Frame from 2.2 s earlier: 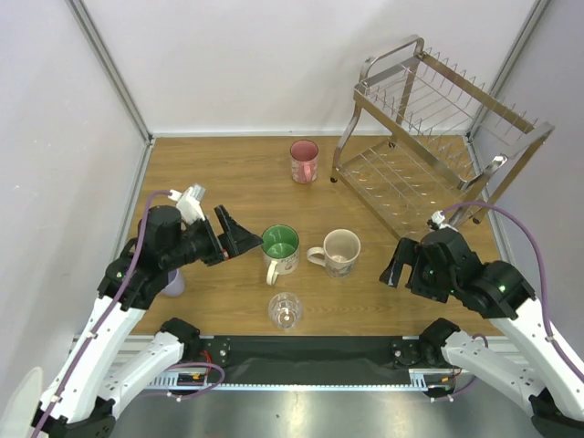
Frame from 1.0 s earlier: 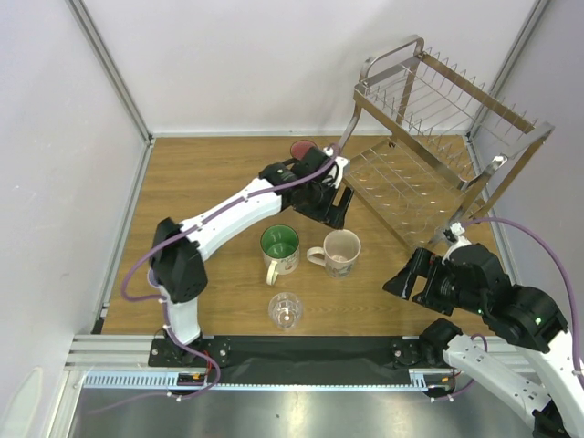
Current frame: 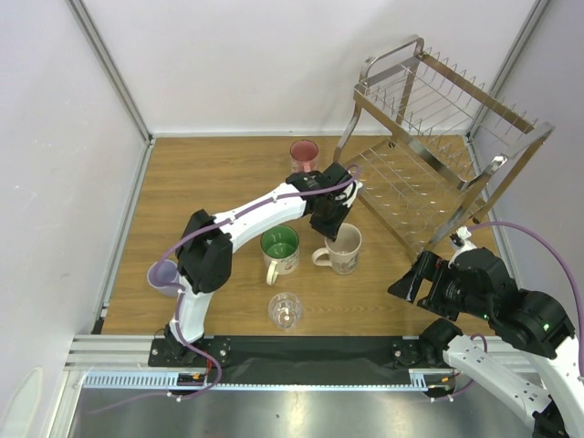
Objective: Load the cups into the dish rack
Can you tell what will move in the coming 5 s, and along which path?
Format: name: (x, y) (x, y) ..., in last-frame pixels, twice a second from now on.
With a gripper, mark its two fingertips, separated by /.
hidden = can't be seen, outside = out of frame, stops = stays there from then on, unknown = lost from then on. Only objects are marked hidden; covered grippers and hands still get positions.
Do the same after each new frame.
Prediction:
cream mug with dragon print: (341, 250) (337, 205) (317, 159) (310, 148) (307, 142) (303, 143) (321, 120) (380, 48) (422, 32) (434, 46) (432, 52)
robot's left gripper: (333, 239)/(334, 240) (336, 188)/(337, 188) (296, 169)/(297, 168) (294, 155)/(294, 154) (297, 155)/(296, 153) (295, 152)/(294, 150) (268, 192)/(264, 174) (238, 219)/(251, 206) (228, 223)/(251, 219) (234, 219)/(260, 217) (233, 218)/(259, 217)
robot's right gripper: (390, 289)/(417, 301) (368, 268)/(393, 275) (324, 207)/(335, 205) (292, 191)/(298, 187) (294, 182)/(297, 180) (291, 176)/(291, 176) (306, 171)/(308, 171) (369, 73)/(375, 74) (410, 67)/(416, 68) (435, 76)/(441, 77) (427, 81)/(432, 82)

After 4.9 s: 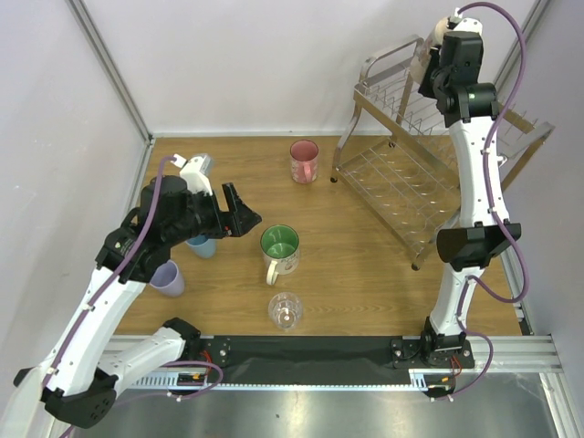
cream mug with dragon print: (434, 51) (420, 56) (419, 60) stops
clear drinking glass: (286, 311) (286, 311) (286, 311) (286, 311) (286, 311) (286, 311) (286, 311) (286, 311) (286, 311) (285, 309) (286, 285)
robot's left gripper: (233, 218)/(259, 217) (232, 219)/(259, 218) (231, 218)/(258, 218) (232, 218)/(259, 217) (231, 218)/(258, 217) (232, 218)/(258, 217) (238, 229)/(263, 225) (247, 283)/(269, 280) (257, 308)/(278, 307) (267, 312)/(274, 312) (287, 279)/(288, 279)
robot's right gripper: (427, 81)/(433, 82) (403, 85)/(408, 86) (417, 89)/(423, 90) (412, 91)/(417, 92) (407, 84)/(421, 86) (404, 80)/(435, 86) (410, 95)/(443, 103) (327, 227)/(354, 223) (330, 266)/(356, 264) (339, 264)/(365, 263) (336, 260)/(363, 261)

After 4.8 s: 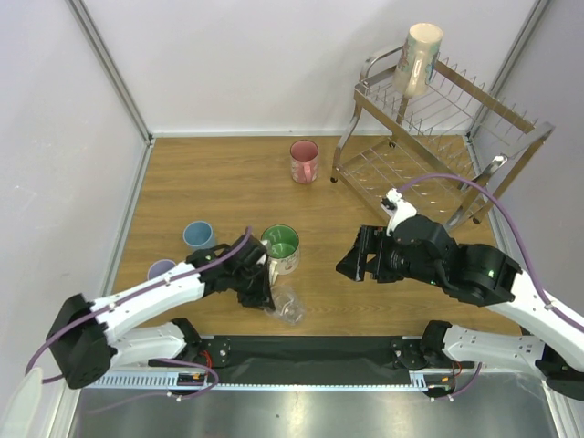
clear drinking glass: (285, 306) (290, 243) (284, 205) (275, 194) (268, 188) (274, 185) (311, 142) (397, 99) hidden hidden hidden
robot's left gripper: (273, 309)/(273, 309) (295, 233)/(295, 233) (281, 205)/(280, 205) (276, 198)/(275, 197) (275, 197)/(275, 197) (275, 222)/(267, 207) (234, 253)/(244, 236) (231, 229)/(264, 227) (204, 212)/(241, 215) (183, 189)/(223, 199) (180, 188)/(220, 199)
robot's right gripper: (338, 266)/(363, 266) (338, 215)/(356, 227) (301, 190)/(306, 206) (286, 175)/(288, 191) (273, 170)/(277, 182) (277, 174)/(285, 185) (314, 127)/(335, 132) (410, 69)/(440, 78) (444, 64)/(473, 75) (440, 77)/(466, 87) (437, 75)/(463, 86)

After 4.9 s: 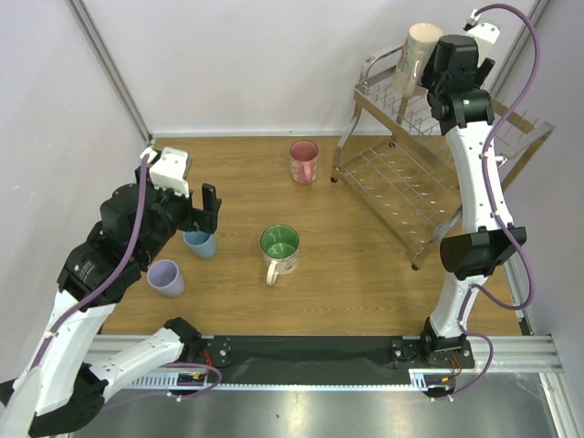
pink patterned mug: (304, 162) (304, 162) (304, 162) (304, 162) (304, 162) (304, 162) (304, 162) (304, 162) (315, 176) (329, 220) (335, 261)
robot's left gripper: (180, 188)/(220, 199) (184, 188)/(223, 200) (200, 189)/(238, 194) (215, 205)/(247, 202) (197, 216)/(229, 213) (198, 208)/(234, 211) (196, 206)/(234, 210) (194, 205)/(231, 210) (196, 200)/(234, 204) (231, 206)/(262, 209) (269, 255)/(294, 256)
robot's right gripper: (437, 75)/(463, 86) (433, 72)/(469, 86) (417, 69)/(456, 82) (323, 148)/(347, 146) (287, 157)/(309, 156) (299, 160)/(318, 159) (302, 168)/(319, 168) (307, 169)/(311, 169) (314, 177)/(319, 177) (339, 231)/(345, 230) (350, 292)/(355, 290)

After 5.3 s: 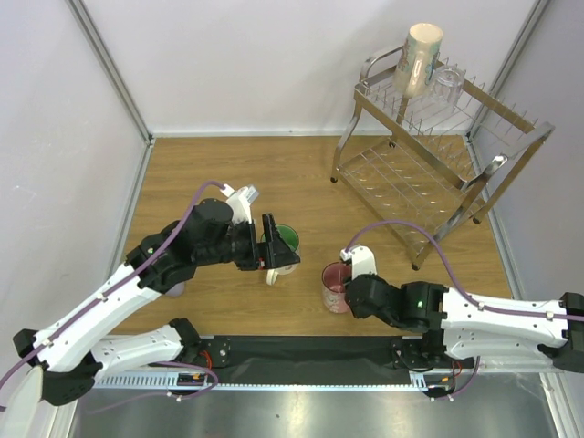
pink patterned mug: (339, 287) (342, 291) (343, 293) (343, 293) (340, 283) (331, 264) (288, 213) (261, 211) (267, 198) (271, 188) (275, 182)
robot's left gripper: (275, 261)/(299, 259) (287, 268)/(311, 265) (309, 266)/(335, 269) (314, 278)/(333, 284) (325, 284)/(328, 285) (318, 247)/(320, 248) (267, 204)/(269, 205) (233, 210)/(235, 211) (255, 193)/(257, 194) (253, 189)/(255, 190) (237, 194)/(262, 197)
robot's right gripper: (348, 298)/(353, 296) (344, 307)/(362, 300) (360, 287)/(387, 284) (382, 289)/(408, 291) (382, 290)/(407, 293) (371, 279)/(397, 281) (316, 234)/(343, 236) (287, 226)/(293, 233) (264, 222)/(265, 235) (265, 218)/(266, 226) (269, 213)/(270, 215)

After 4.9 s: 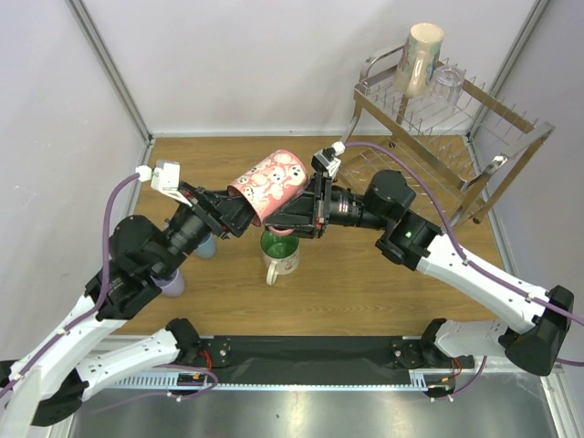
pink patterned mug: (269, 188) (341, 137) (427, 84) (459, 92) (473, 100) hidden (478, 105) stops
robot's left gripper: (247, 190)/(263, 194) (208, 205)/(236, 200) (233, 206)/(268, 213) (223, 197)/(259, 215) (218, 197)/(253, 216) (225, 198)/(259, 218) (239, 201)/(273, 217) (242, 202)/(274, 204) (238, 241)/(269, 235) (245, 253)/(274, 248) (249, 243)/(275, 245)
robot's right gripper: (266, 220)/(266, 223) (321, 167)/(325, 168) (414, 118)/(420, 120) (458, 122)/(463, 124) (457, 130)/(463, 133) (452, 128)/(474, 137) (443, 119)/(476, 135) (412, 152)/(442, 161) (348, 240)/(372, 240) (351, 267)/(374, 269) (357, 271)/(382, 272)

